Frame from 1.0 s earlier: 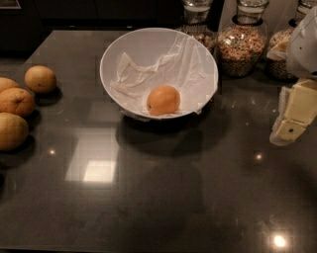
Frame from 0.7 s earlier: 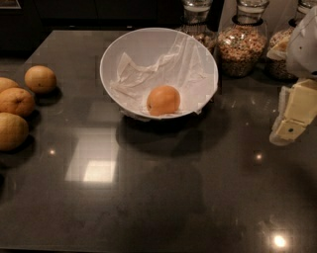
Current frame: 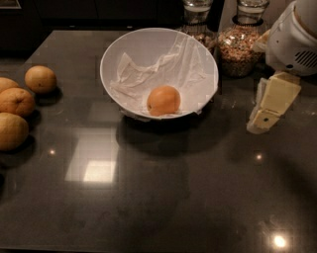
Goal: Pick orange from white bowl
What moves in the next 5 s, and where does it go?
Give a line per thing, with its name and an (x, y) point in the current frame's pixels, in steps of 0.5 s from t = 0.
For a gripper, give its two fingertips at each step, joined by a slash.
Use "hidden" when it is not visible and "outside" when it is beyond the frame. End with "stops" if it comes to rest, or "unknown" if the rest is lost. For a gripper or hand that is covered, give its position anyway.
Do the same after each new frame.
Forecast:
robot gripper with yellow fingers: (253, 130)/(255, 48) (244, 125)/(248, 45) (236, 121)/(241, 42) (217, 114)/(238, 45) (201, 102)/(236, 46) (190, 95)/(227, 43) (181, 97)/(218, 43) (164, 103)/(204, 52) (148, 109)/(189, 60) (145, 107)/(184, 63) (146, 103)/(178, 67)

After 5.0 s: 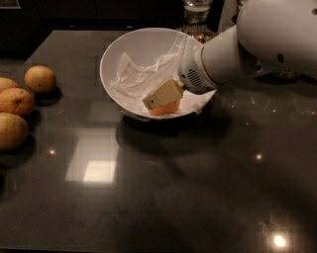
orange: (163, 101) (163, 101) (163, 101) (163, 101) (163, 101) (163, 101) (162, 100) (162, 99) (162, 99) (162, 97) (159, 85)
robot gripper with yellow fingers: (146, 103)/(178, 67) (148, 101)/(176, 71) (150, 100)/(175, 75) (150, 102)/(174, 80) (150, 104)/(172, 84) (149, 106)/(170, 87) (149, 108)/(167, 89) (148, 110)/(166, 91) (148, 110)/(166, 91) (148, 108)/(167, 88) (146, 97)/(166, 74)

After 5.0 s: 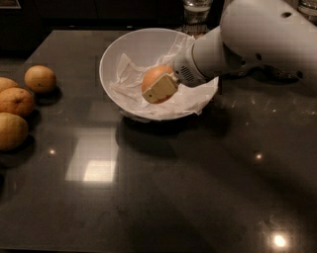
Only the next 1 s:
orange: (159, 85) (164, 72) (167, 66)
robot gripper with yellow fingers: (146, 97)/(166, 74) (151, 87)/(172, 59) (155, 82)/(174, 49)

